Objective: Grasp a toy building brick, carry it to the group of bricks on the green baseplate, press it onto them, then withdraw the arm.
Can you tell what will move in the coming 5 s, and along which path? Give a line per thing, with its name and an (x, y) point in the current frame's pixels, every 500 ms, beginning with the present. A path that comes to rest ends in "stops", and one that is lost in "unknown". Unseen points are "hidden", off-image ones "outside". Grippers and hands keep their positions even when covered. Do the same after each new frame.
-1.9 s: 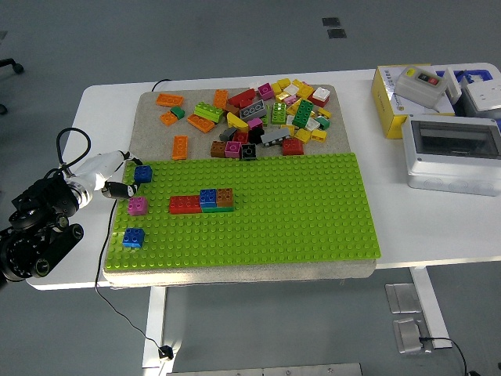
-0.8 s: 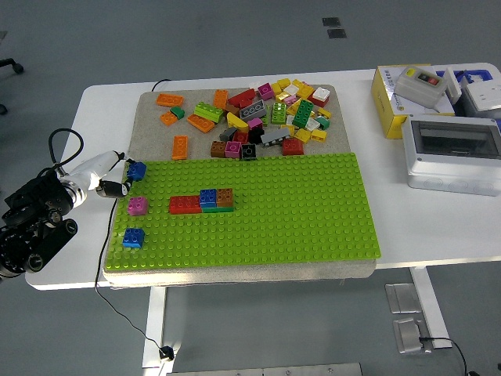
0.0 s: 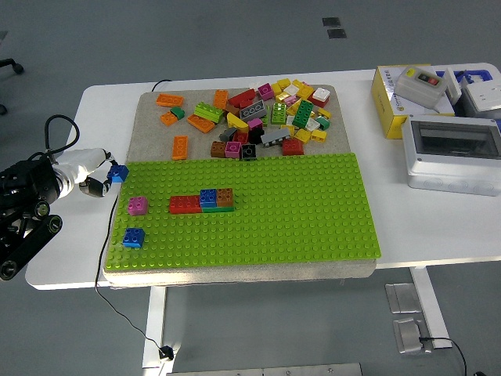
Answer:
blue square toy brick: (118, 174) (156, 179) (182, 194) (191, 180) (211, 176) (215, 184) (205, 189) (198, 192) (190, 190) (188, 194) (192, 197)
robot's left hand: (106, 169) (150, 171) (177, 184) (184, 169) (210, 165) (208, 175) (196, 184) (191, 186) (182, 183) (180, 189) (186, 192)

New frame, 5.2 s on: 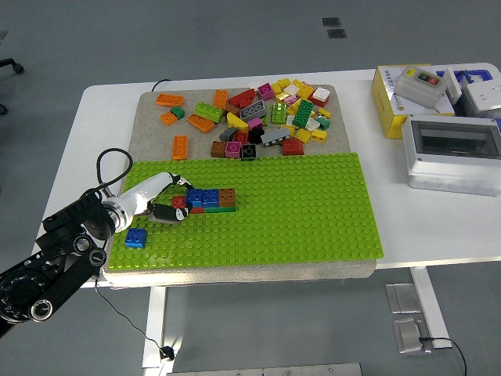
robot's left hand: (187, 192) (187, 192) (187, 192) (186, 193) (186, 194) (188, 192) (188, 194) (187, 172) (194, 184) (189, 193) (191, 199)

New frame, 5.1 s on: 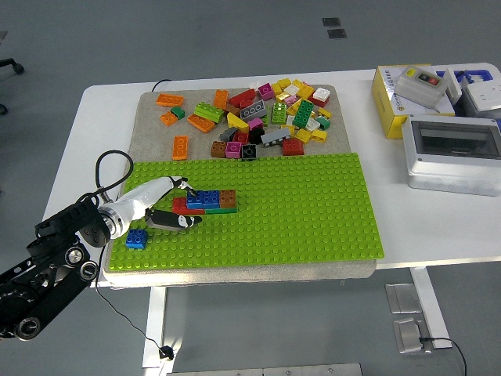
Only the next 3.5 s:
robot's left hand: (192, 199) (192, 198) (194, 203) (193, 204) (192, 184) (153, 169) (138, 182) (137, 187)

